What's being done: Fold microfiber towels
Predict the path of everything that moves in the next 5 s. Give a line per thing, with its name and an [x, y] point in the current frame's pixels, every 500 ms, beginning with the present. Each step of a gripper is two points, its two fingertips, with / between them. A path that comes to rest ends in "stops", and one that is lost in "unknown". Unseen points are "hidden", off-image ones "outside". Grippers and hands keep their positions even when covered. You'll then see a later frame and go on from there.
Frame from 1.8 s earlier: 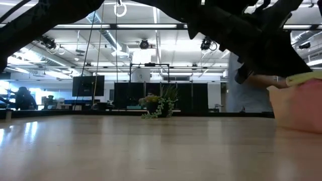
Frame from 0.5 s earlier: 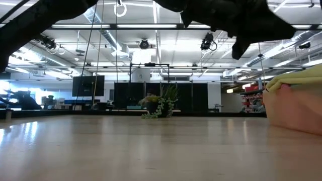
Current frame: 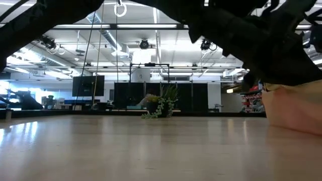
yellow microfiber towel: [297, 84] [294, 78] [294, 78] [294, 76] [295, 74] [294, 74] [294, 74] [294, 74] [294, 73] [294, 74] [298, 73]
robot's left gripper: outside [306, 51]/[307, 50] [290, 77]/[290, 76] [265, 53]/[266, 53] [212, 26]/[212, 26] outside outside outside outside stops
robot's right gripper: outside outside outside outside outside outside [246, 49]/[246, 49] [298, 75]/[298, 75] outside [278, 83]/[278, 83] outside

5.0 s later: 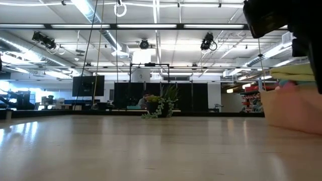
robot's left gripper: outside outside outside [109, 15]/[109, 15] [92, 30]/[91, 30] [86, 44]/[86, 44] [83, 50]/[83, 50] stops
robot's right gripper: outside [315, 43]/[315, 43] outside [203, 27]/[203, 27] [221, 40]/[221, 40] [231, 54]/[231, 54] [237, 58]/[237, 58] [249, 60]/[249, 60] [249, 64]/[248, 65] stops

